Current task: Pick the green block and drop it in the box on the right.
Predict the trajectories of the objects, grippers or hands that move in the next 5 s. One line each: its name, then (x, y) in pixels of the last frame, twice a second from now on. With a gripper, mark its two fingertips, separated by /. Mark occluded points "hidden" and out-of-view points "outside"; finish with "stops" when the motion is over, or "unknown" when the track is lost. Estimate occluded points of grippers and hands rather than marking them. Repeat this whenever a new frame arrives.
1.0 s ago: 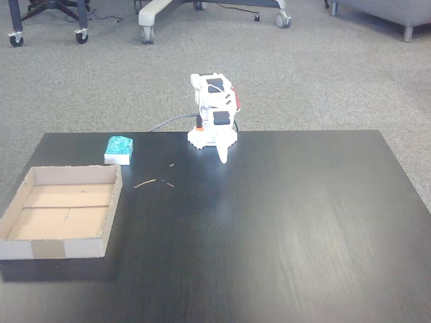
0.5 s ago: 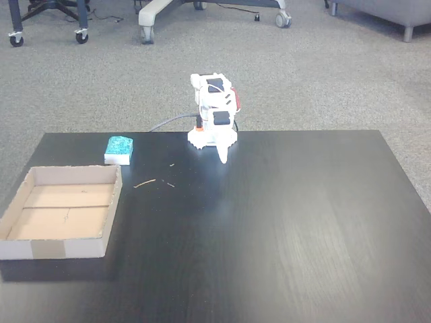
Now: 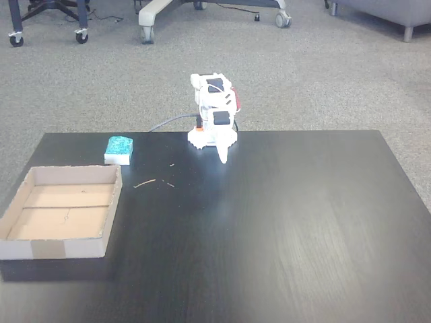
green and white block: (119, 150) (119, 150) (119, 150) (110, 146) (86, 136) (63, 126) (74, 193) (78, 211) stops
white robot gripper: (224, 161)/(224, 163) (178, 131)/(186, 141) (115, 103)/(151, 123) (100, 124)/(142, 136) (75, 122)/(108, 134) (49, 120)/(75, 131) (65, 160)/(91, 181) (187, 148)/(193, 154) (219, 158)/(218, 159) (219, 161)/(218, 163) (218, 161)/(218, 163)

